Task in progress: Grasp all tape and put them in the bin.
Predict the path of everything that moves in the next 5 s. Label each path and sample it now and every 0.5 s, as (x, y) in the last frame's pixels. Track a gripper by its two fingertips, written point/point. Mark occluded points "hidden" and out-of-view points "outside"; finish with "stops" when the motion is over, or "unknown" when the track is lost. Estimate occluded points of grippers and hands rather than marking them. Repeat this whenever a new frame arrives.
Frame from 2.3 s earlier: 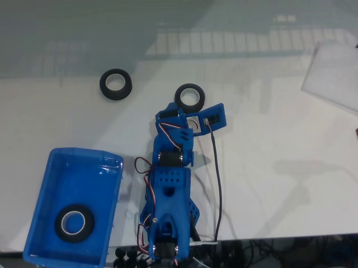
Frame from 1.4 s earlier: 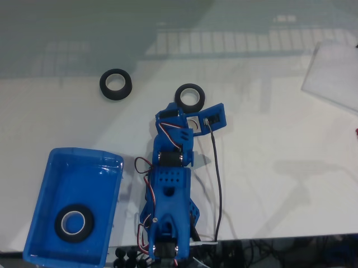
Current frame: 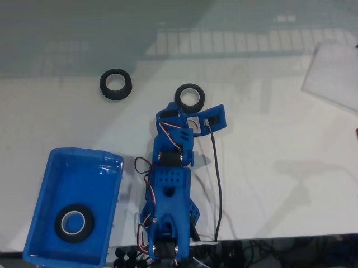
black tape roll: (190, 98) (190, 98) (190, 98) hidden hidden hidden hidden (50, 190) hidden (102, 201) (98, 224)
gripper: (176, 109)/(176, 108) (188, 111)/(191, 92) (193, 109)/(198, 92) (191, 111)/(194, 99) (191, 110)/(192, 107) (127, 98)/(126, 95) (64, 188)/(61, 187) (65, 195)/(61, 194) (61, 193)/(45, 187) (78, 145)/(65, 131) (120, 103)/(115, 87)

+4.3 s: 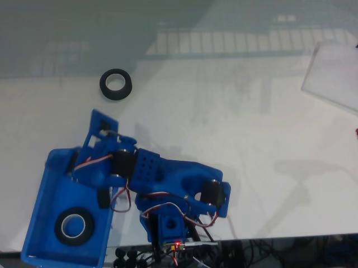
black tape roll: (104, 192) (99, 215) (95, 238) (93, 246) stops
black tape roll: (116, 84) (116, 84) (116, 84) (116, 84) (120, 87) (91, 126) (62, 167) (61, 179) (59, 190) (58, 191) (57, 193)
gripper: (66, 173)/(49, 163) (108, 116)/(101, 100) (123, 97)/(120, 82) (126, 100)/(123, 86) (126, 99)/(125, 96) (109, 95)/(107, 91) (76, 177)/(72, 175) (76, 187)/(72, 185) (72, 184)/(51, 175) (77, 149)/(58, 134) (154, 86)/(149, 68)

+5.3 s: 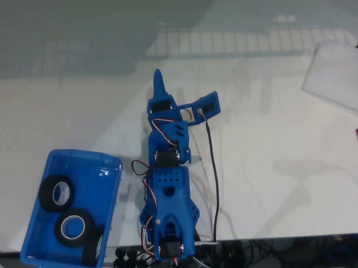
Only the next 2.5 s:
gripper: (166, 89)/(162, 72) (175, 99)/(172, 82) (175, 107)/(174, 100) (175, 108)/(175, 108) stops

